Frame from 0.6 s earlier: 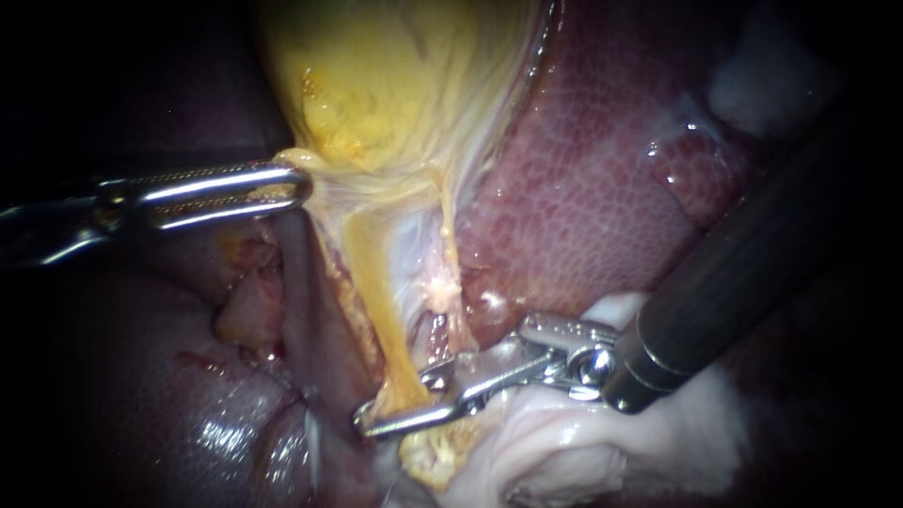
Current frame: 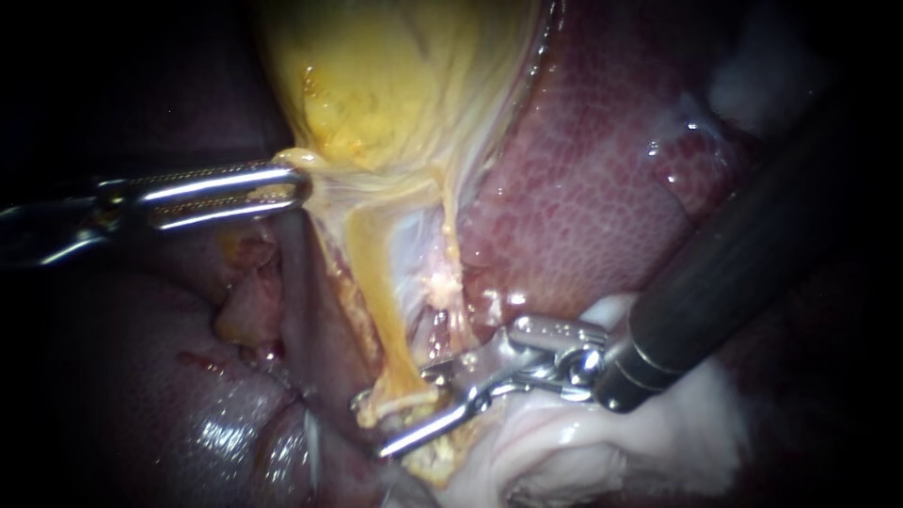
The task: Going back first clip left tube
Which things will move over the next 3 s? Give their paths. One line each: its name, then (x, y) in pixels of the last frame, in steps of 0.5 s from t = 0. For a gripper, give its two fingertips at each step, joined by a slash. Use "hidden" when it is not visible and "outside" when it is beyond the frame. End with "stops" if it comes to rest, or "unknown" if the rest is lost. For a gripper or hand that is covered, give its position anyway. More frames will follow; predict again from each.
yellow gallbladder with ducts: (408, 137) (410, 133) (410, 133) (410, 136) (409, 138) (428, 143) (446, 147)
white surgical clip: (397, 405) (397, 378) (399, 371) (402, 379) (405, 387) (418, 391) (430, 395)
left gripper: (310, 186)/(305, 175) (310, 188)/(304, 175) (310, 190)/(304, 177) (310, 192)/(304, 179) (310, 193)/(305, 182) (363, 210)/(357, 199) (416, 227)/(409, 216)
right gripper: (381, 453)/(353, 402) (386, 426)/(357, 362) (431, 399)/(405, 323) (503, 371)/(483, 284) (576, 344)/(562, 246) stops

